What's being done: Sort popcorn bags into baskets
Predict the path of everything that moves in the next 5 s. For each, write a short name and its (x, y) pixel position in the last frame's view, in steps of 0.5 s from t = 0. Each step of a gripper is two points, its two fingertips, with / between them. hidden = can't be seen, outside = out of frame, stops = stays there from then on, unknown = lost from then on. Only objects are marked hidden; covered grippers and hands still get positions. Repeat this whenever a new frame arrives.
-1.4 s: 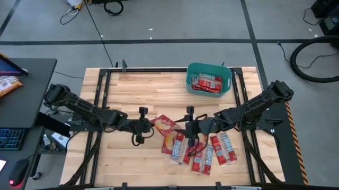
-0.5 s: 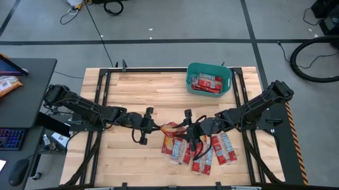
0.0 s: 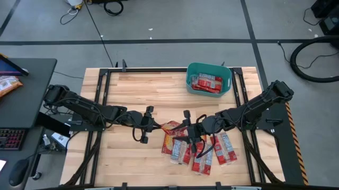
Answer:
red popcorn bag: (173, 129) (175, 125) (176, 120) (182, 106) (195, 83) (205, 77) (208, 81) stops
robot's left gripper: (163, 127)/(163, 128) (165, 129)/(164, 129) (164, 128)/(163, 129) (154, 117)/(153, 123) (152, 118)/(151, 124) (152, 118)/(152, 123) (153, 117)/(153, 123) (153, 120)/(152, 125) (153, 120)/(152, 125) (156, 123)/(155, 128) (160, 127)/(159, 132)
robot's right gripper: (172, 138)/(171, 130) (173, 136)/(172, 128) (173, 130)/(173, 129) (182, 104)/(183, 102) (191, 80)/(192, 79) (207, 73)/(208, 72) (206, 77)/(208, 75) (191, 76)/(194, 72) (177, 105)/(177, 100) (176, 117)/(176, 112) (173, 123)/(174, 118)

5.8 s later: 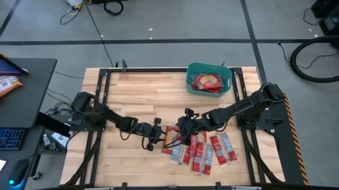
red popcorn bag: (172, 140) (172, 138) (162, 120) (160, 119) (160, 119) (160, 118) (160, 118) (160, 118) (160, 120) (167, 130) (175, 116)
robot's left gripper: (168, 136)/(166, 140) (170, 136)/(169, 140) (159, 118)/(158, 123) (154, 132)/(152, 136) (161, 129)/(161, 138) (166, 125)/(166, 133) (163, 128)/(163, 133) (162, 129)/(162, 130) (163, 126)/(163, 126) (168, 127)/(168, 127) (168, 125)/(168, 125)
robot's right gripper: (175, 131)/(176, 125) (175, 131)/(176, 126) (177, 132)/(177, 127) (177, 131)/(178, 126) (175, 128)/(176, 123) (175, 128)/(176, 122) (175, 128)/(175, 123) (174, 131)/(175, 125) (171, 133)/(171, 126) (169, 132)/(169, 124) (170, 130)/(170, 128)

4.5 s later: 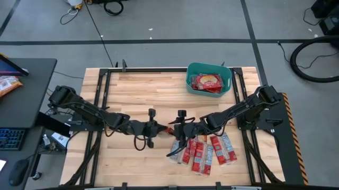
red popcorn bag: (167, 130) (175, 116) (182, 101) (190, 86) (202, 77) (208, 78) stops
robot's left gripper: (168, 127)/(168, 127) (168, 125)/(168, 125) (161, 123)/(161, 129) (157, 123)/(157, 128) (147, 115)/(148, 120) (147, 115)/(148, 121) (147, 115)/(148, 121) (148, 115)/(148, 121) (150, 115)/(150, 120) (165, 124)/(164, 129) (175, 137)/(174, 142)
robot's right gripper: (169, 132)/(169, 124) (170, 130)/(170, 128) (180, 114)/(180, 113) (192, 87)/(193, 86) (205, 76)/(205, 75) (208, 78)/(209, 74) (187, 106)/(189, 101) (188, 141)/(188, 136) (201, 146)/(202, 142) (205, 143)/(206, 139) (201, 141)/(202, 137)

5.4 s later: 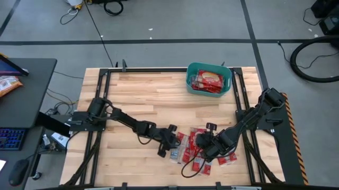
red and white popcorn bag: (181, 148) (177, 128) (176, 125) (176, 124) (177, 122) (175, 122) (176, 123) (179, 126) (179, 127) (176, 124) (177, 114)
robot's left gripper: (179, 143)/(177, 148) (172, 123)/(171, 128) (172, 135)/(170, 141) (175, 133)/(173, 141) (172, 130)/(172, 132) (170, 128)/(170, 128) (172, 125)/(172, 125) (177, 122)/(177, 122) (175, 122)/(174, 127) (164, 121)/(163, 127) (154, 116)/(154, 123)
robot's right gripper: (201, 142)/(202, 138) (200, 142)/(201, 137) (200, 141)/(201, 136) (199, 141)/(200, 136) (197, 141)/(198, 137) (186, 138)/(187, 133) (178, 136)/(179, 128) (178, 130)/(180, 123) (179, 128)/(179, 126) (179, 127)/(180, 126) (179, 117)/(180, 116)

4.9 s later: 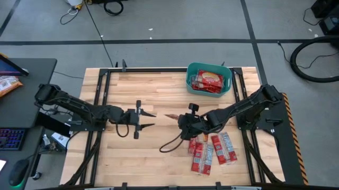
red and white popcorn bag: (175, 118) (184, 100) (203, 79) (208, 79) stops
red popcorn bag: (198, 141) (198, 141) (198, 141) (198, 141) (198, 141) (197, 141) (193, 140) (189, 139) (176, 131) (156, 119) (156, 119)
red and white popcorn bag: (202, 158) (202, 158) (202, 158) (202, 158) (202, 158) (201, 158) (198, 156) (196, 155) (184, 145) (166, 129) (166, 129)
robot's left gripper: (156, 117)/(156, 124) (152, 118)/(151, 125) (152, 118)/(151, 124) (152, 118)/(151, 125) (152, 118)/(152, 125) (152, 118)/(152, 125) (152, 118)/(152, 124) (152, 118)/(151, 125) (152, 119)/(151, 125) (147, 121)/(146, 127) (148, 114)/(146, 119)
robot's right gripper: (179, 120)/(180, 118) (189, 103)/(190, 102) (209, 82)/(209, 80) (209, 78)/(211, 75) (196, 85)/(199, 81) (186, 123)/(187, 119) (201, 144)/(201, 139) (203, 152)/(204, 148) (172, 132)/(172, 128) (172, 123)/(173, 119) (174, 128)/(175, 123)

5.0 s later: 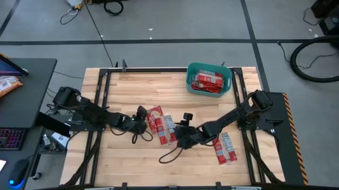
red popcorn bag: (156, 119) (157, 119) (161, 112) (169, 110) (173, 118) (175, 125) (178, 120) (182, 110) (187, 91) (199, 80) (208, 79)
red and white popcorn bag: (166, 129) (166, 129) (177, 129) (185, 129) stops
robot's left gripper: (148, 114)/(146, 119) (149, 115)/(147, 117) (149, 107)/(149, 107) (159, 105)/(158, 106) (162, 113)/(162, 114) (164, 120)/(164, 121) (161, 114)/(160, 118) (157, 120)/(156, 125) (155, 124)/(154, 129) (151, 117)/(151, 122) (146, 115)/(145, 121)
robot's right gripper: (174, 128)/(175, 123) (173, 128)/(175, 123) (175, 131)/(176, 126) (181, 130)/(183, 125) (178, 131)/(179, 127) (177, 129)/(178, 125) (180, 126)/(181, 125) (184, 117)/(185, 116) (190, 93)/(191, 92) (200, 81)/(200, 80) (207, 75)/(208, 74)

